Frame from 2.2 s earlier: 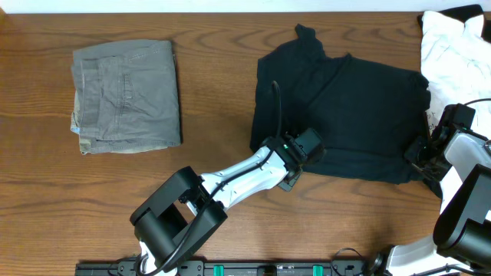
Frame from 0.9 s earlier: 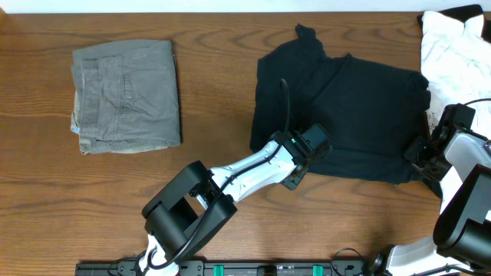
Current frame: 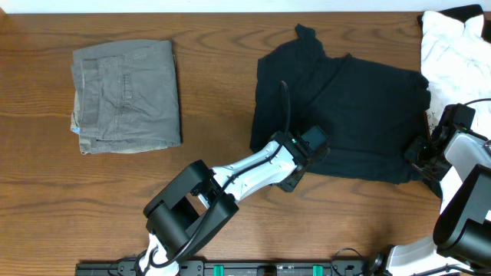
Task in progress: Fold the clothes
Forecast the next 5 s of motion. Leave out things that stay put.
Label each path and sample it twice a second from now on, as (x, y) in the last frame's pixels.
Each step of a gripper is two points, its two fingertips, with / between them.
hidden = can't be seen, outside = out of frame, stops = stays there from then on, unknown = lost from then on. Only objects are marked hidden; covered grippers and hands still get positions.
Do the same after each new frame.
black T-shirt: (341, 115) (341, 115) (341, 115) (341, 115) (341, 115) (340, 116) (337, 119) (334, 123) stops
robot's left gripper: (280, 170)/(292, 179) (280, 169)/(293, 179) (286, 166)/(296, 174) (284, 171)/(285, 173) (273, 171)/(273, 172) (245, 175)/(246, 176) (232, 187)/(232, 187) (225, 191)/(236, 200) (237, 155)/(255, 165) (280, 80)/(291, 84) (267, 68)/(276, 70)
robot's right gripper: (409, 163)/(419, 170) (409, 163)/(419, 170) (409, 163)/(419, 170) (409, 163)/(419, 170) (409, 163)/(419, 170) (409, 163)/(418, 170) (410, 164)/(418, 170) (401, 171)/(415, 181) (396, 168)/(415, 181) (407, 127)/(431, 145) (404, 123)/(434, 145)

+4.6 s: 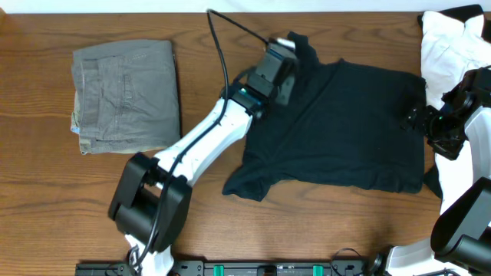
robot's left gripper: (282, 64)/(293, 67) (263, 72)/(271, 74) (248, 102)/(260, 104) (255, 119)/(268, 120) (258, 122)/(263, 122) (268, 127)/(269, 127) (287, 132)/(288, 133) (312, 143)/(320, 149) (291, 108)/(307, 117) (268, 90)/(284, 95) (265, 98)/(280, 102)

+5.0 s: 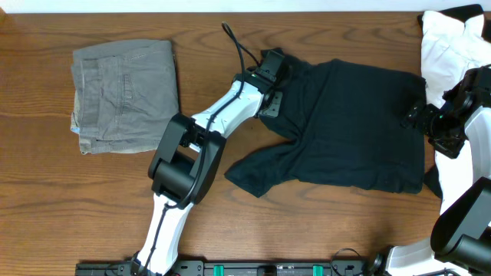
black T-shirt: (338, 126) (336, 124) (318, 107) (318, 107) (318, 107) (318, 107) (316, 107) (319, 107) (330, 109) stops
robot's left gripper: (265, 98)/(280, 102) (266, 77)/(273, 80) (223, 46)/(244, 50) (207, 64)/(239, 68) (227, 131)/(258, 131) (243, 138)/(251, 138) (236, 136)/(238, 136) (257, 122)/(258, 123) (309, 150)/(322, 159) (275, 114)/(294, 122) (265, 117)/(275, 118)

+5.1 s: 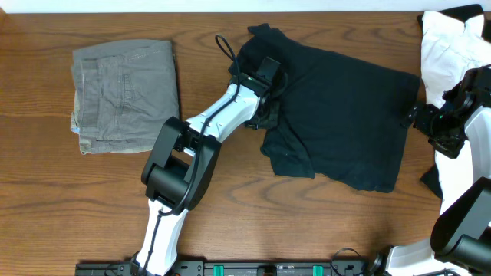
robot's left gripper: (268, 117)/(277, 118) (287, 88)/(295, 89) (296, 94)/(304, 96) (284, 68)/(293, 71) (268, 89)/(283, 91) (275, 86)/(291, 88) (272, 89)/(287, 90) (271, 94)/(286, 94) (273, 90)/(288, 91) (275, 87)/(290, 88) (278, 81)/(293, 81)

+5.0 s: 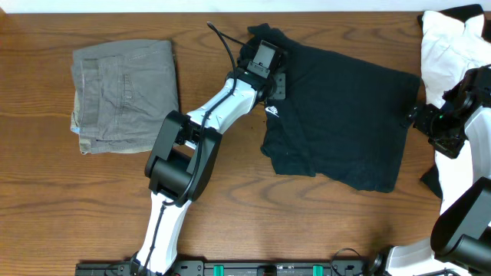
black T-shirt: (331, 109) (331, 109) (331, 109) (331, 109) (330, 109) (321, 108) (316, 108) (313, 109) (312, 109) (312, 109) (316, 105)
robot's left gripper: (278, 81)/(293, 81) (275, 86)/(290, 87) (274, 90)/(289, 91) (278, 90)/(285, 90) (265, 94)/(272, 94) (224, 105)/(230, 104) (195, 102)/(217, 100) (199, 81)/(216, 79) (234, 72)/(240, 72) (242, 74)/(248, 74) (239, 80)/(245, 80)
robot's right gripper: (404, 123)/(434, 145) (404, 123)/(434, 145) (404, 123)/(434, 145) (404, 123)/(434, 145) (404, 123)/(434, 145) (404, 123)/(434, 145) (404, 123)/(434, 145) (404, 123)/(434, 145) (406, 108)/(423, 121) (416, 67)/(416, 67) (399, 79)/(399, 79)

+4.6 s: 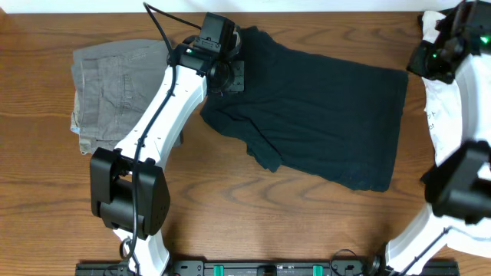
black T-shirt: (312, 109) (316, 104) (321, 98) (323, 95) stops
robot's left gripper: (242, 74)/(248, 74) (239, 81)/(245, 81) (239, 87)/(245, 87) (236, 85)/(242, 85) (237, 95)/(243, 95) (280, 119)/(289, 121) (299, 133)/(312, 136) (296, 138)/(311, 143) (300, 144)/(300, 144) (301, 143)/(316, 148) (310, 147)/(328, 157)
robot's right gripper: (415, 66)/(415, 66) (396, 82)/(396, 82) (402, 66)/(402, 66) (401, 54)/(403, 54) (409, 36)/(448, 49) (410, 84)/(445, 100) (388, 111)/(415, 124) (380, 118)/(409, 132) (376, 123)/(405, 137) stops

